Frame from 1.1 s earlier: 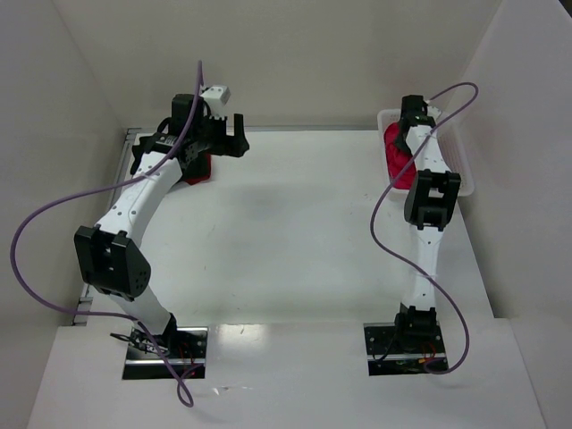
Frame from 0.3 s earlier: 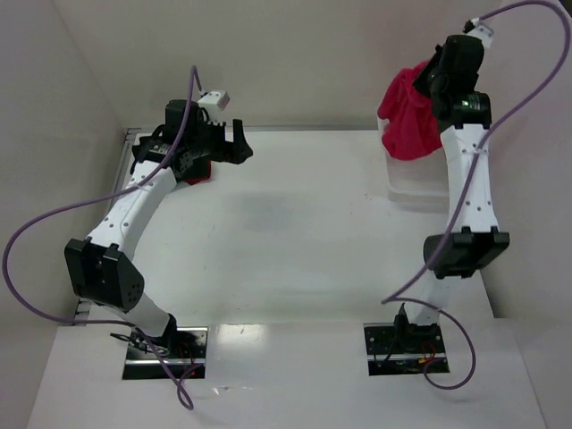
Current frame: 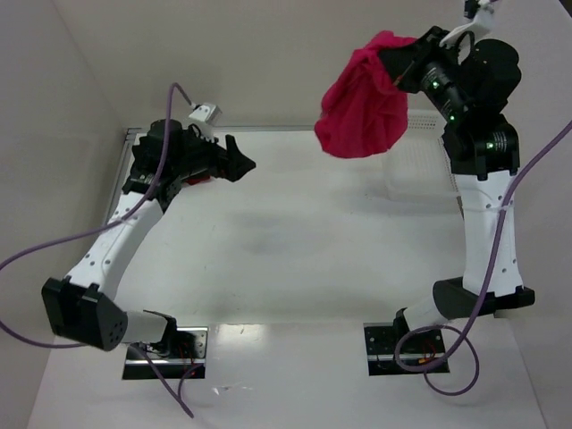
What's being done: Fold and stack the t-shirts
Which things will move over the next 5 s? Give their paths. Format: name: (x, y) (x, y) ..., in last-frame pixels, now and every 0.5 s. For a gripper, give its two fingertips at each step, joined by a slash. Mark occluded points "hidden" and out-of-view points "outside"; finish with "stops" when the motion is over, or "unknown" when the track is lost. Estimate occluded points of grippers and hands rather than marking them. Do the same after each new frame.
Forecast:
crimson t-shirt: (365, 100) (334, 131) (311, 147) (297, 131) (260, 113) (259, 189) (267, 197) (297, 220) (295, 219) (295, 219) (295, 212)
robot's left gripper: (233, 154)/(255, 164) (283, 168)/(296, 188) (304, 168)/(321, 188) (299, 148)/(299, 148) (257, 54)/(257, 54) (254, 158)/(254, 158) (248, 168)/(248, 168) (287, 196)/(315, 201) (225, 175)/(254, 171) (223, 177)/(248, 173) (228, 180)/(252, 177)
robot's right gripper: (383, 51)/(383, 51) (342, 83)/(342, 83) (324, 98)/(324, 98) (332, 107)/(334, 107) (327, 117)/(353, 125) (333, 126)/(359, 131) (333, 137)/(360, 144) (334, 158)/(361, 164) (311, 206)/(337, 208) (305, 239)/(330, 236) (318, 233)/(325, 232)

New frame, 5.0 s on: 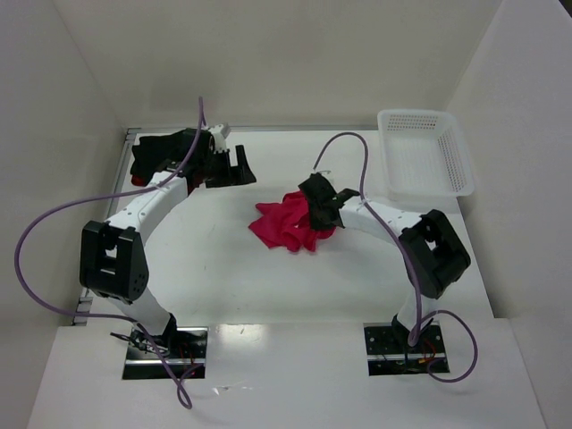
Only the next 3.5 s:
crimson t-shirt: (292, 221) (322, 123) (304, 165) (296, 164) (292, 151) (284, 144) (248, 181) (229, 201)
robot's left gripper: (231, 182)/(255, 180) (261, 186)/(274, 186) (275, 151)/(283, 157) (308, 163)/(308, 163) (216, 109)/(216, 109) (197, 116)/(197, 116) (220, 121)/(220, 121) (247, 129)/(247, 129)
robot's right gripper: (319, 225)/(319, 225) (317, 94)/(317, 94) (304, 115)/(304, 115) (316, 124)/(316, 124) (341, 106)/(341, 106) (336, 102)/(336, 102) (317, 139)/(323, 140) (258, 183)/(279, 178)

